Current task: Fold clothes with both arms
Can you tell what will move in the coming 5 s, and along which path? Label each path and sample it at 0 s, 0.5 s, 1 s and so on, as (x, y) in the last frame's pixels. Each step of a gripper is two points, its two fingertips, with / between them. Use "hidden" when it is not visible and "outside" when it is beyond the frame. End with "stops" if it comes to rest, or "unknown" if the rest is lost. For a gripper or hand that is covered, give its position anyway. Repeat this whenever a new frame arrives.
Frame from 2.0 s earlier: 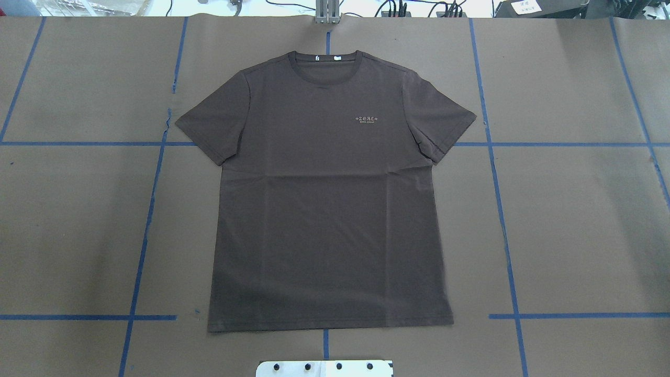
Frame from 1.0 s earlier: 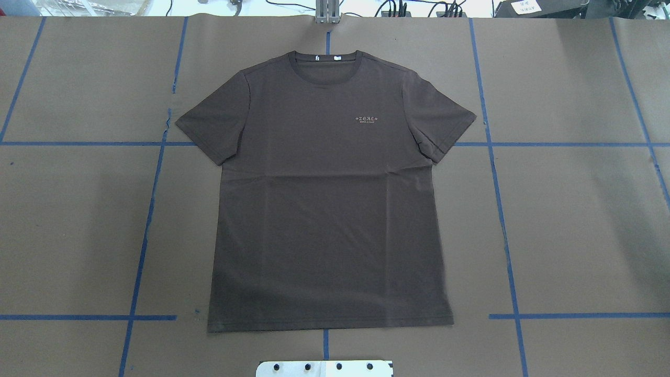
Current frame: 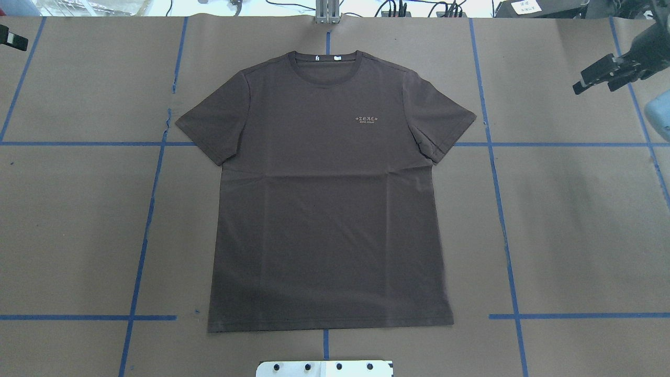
robot's left gripper: outside/(26, 44) (13, 34)/(50, 40) (19, 34)/(56, 39) (21, 33)/(58, 38) (22, 33)/(59, 38) (22, 33)/(59, 38) (23, 31)/(60, 36) (24, 29)/(61, 34) (27, 28)/(64, 33) (79, 41)/(118, 45) (140, 77)/(177, 78)
robot's right gripper: (572, 91)/(605, 88) (493, 91)/(526, 92) (462, 106)/(495, 106) (456, 116)/(489, 116) (454, 119)/(484, 118) (458, 116)/(467, 115) (444, 103)/(445, 103) (392, 91)/(392, 91) (363, 101)/(371, 100) (350, 100)/(383, 99) (367, 109)/(404, 108)

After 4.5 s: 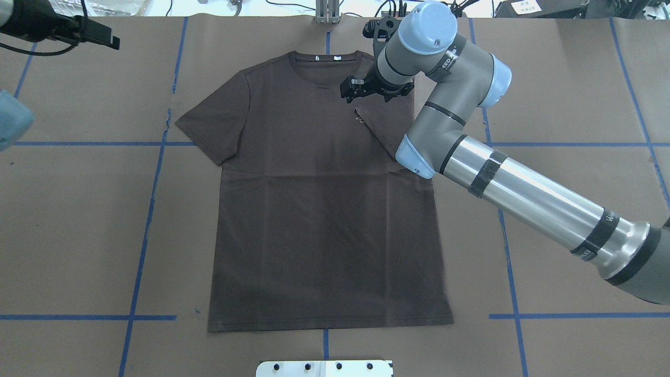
robot's left gripper: (77, 40)/(115, 44) (140, 76)/(176, 78) (147, 90)/(183, 88) (158, 108)/(193, 105) (166, 116)/(199, 114) (171, 122)/(203, 121) (179, 122)/(200, 121) (193, 120)/(196, 120) (220, 105)/(221, 105) (275, 114)/(276, 114) (288, 120)/(304, 116)
robot's right gripper: (350, 100)/(383, 99) (366, 108)/(403, 108) (390, 119)/(429, 119) (394, 121)/(433, 122) (395, 121)/(434, 122) (396, 122)/(435, 123) (396, 122)/(436, 123) (397, 123)/(437, 124) (397, 123)/(437, 124) (399, 125)/(438, 126) (401, 127)/(441, 128)

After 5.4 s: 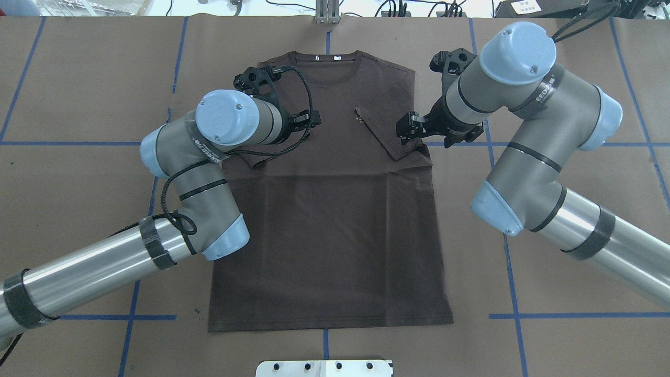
robot's left gripper: (277, 133)/(312, 124) (257, 147)/(294, 138) (249, 151)/(287, 142) (249, 151)/(288, 141) (248, 151)/(287, 141) (247, 152)/(285, 142) (246, 152)/(284, 142) (246, 152)/(284, 143) (238, 183)/(275, 173) (230, 252)/(269, 238) (216, 295)/(256, 277)
robot's right gripper: (404, 144)/(444, 147) (412, 223)/(453, 229) (417, 297)/(456, 303) (431, 311)/(471, 316) (431, 316)/(472, 321) (434, 320)/(464, 323) (442, 322)/(451, 323) (447, 321)/(448, 322) (443, 319)/(443, 319) (437, 317)/(437, 317) (434, 312)/(435, 312)

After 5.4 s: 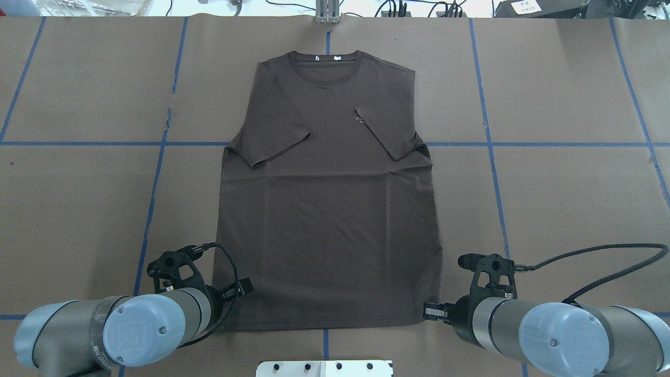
robot's left gripper: (204, 307)/(244, 289) (199, 326)/(239, 308) (201, 330)/(236, 314) (209, 325)/(228, 316) (217, 316)/(218, 316) (199, 323)/(225, 312) (188, 333)/(230, 315) (188, 336)/(230, 318) (191, 337)/(229, 320) (201, 333)/(221, 324) (212, 331)/(213, 330)

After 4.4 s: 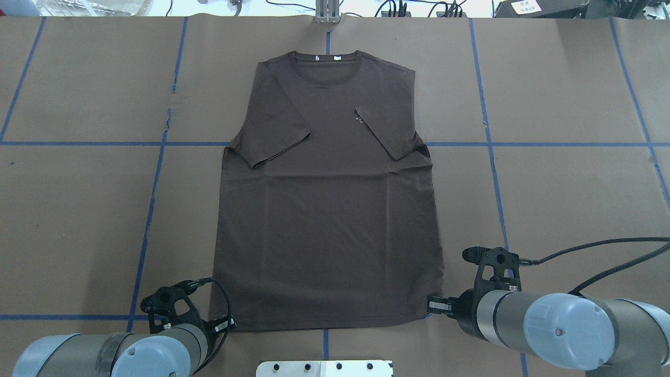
dark brown T-shirt: (329, 199) (328, 201) (327, 202) (327, 206) (329, 225) (332, 233) (331, 209) (330, 191) (327, 178) (325, 165) (325, 161)
robot's left gripper: (198, 334)/(224, 322) (209, 331)/(215, 329) (214, 330)/(214, 330) (211, 331)/(212, 330) (210, 356)/(211, 356) (200, 376)/(201, 376) (208, 321)/(209, 321) (207, 227)/(208, 227) (214, 166)/(215, 166) (208, 126)/(209, 126) (214, 107)/(215, 107)
robot's right gripper: (437, 304)/(438, 304) (438, 304)/(439, 304) (439, 304)/(440, 304) (447, 309)/(447, 309) (460, 347)/(461, 347) (473, 357)/(474, 357) (464, 288)/(465, 288) (448, 189)/(449, 189) (432, 131)/(432, 131) (424, 103)/(425, 104) (422, 88)/(423, 88)

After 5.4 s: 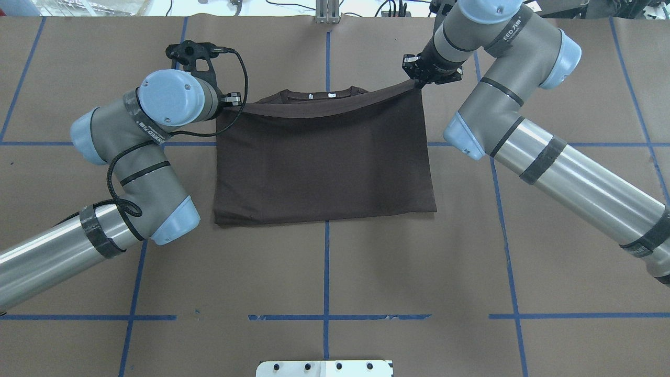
dark brown T-shirt: (325, 157) (325, 158) (325, 158) (325, 158) (325, 158) (338, 170) (359, 189) (380, 207) (398, 247) (401, 258) (400, 258)
robot's left gripper: (219, 102)/(220, 102) (213, 101)/(230, 101) (208, 103)/(247, 102) (213, 104)/(252, 103) (213, 104)/(252, 103) (212, 104)/(251, 103) (212, 104)/(251, 103) (213, 105)/(252, 103) (214, 104)/(254, 103) (225, 125)/(264, 121) (255, 206)/(292, 194)
robot's right gripper: (417, 85)/(418, 86) (412, 88)/(423, 90) (417, 114)/(452, 122) (420, 174)/(456, 183) (414, 196)/(445, 202) (416, 202)/(438, 206) (434, 207)/(434, 207) (481, 277)/(482, 277) (480, 362)/(481, 362) (455, 354)/(481, 354) (436, 287)/(477, 293)

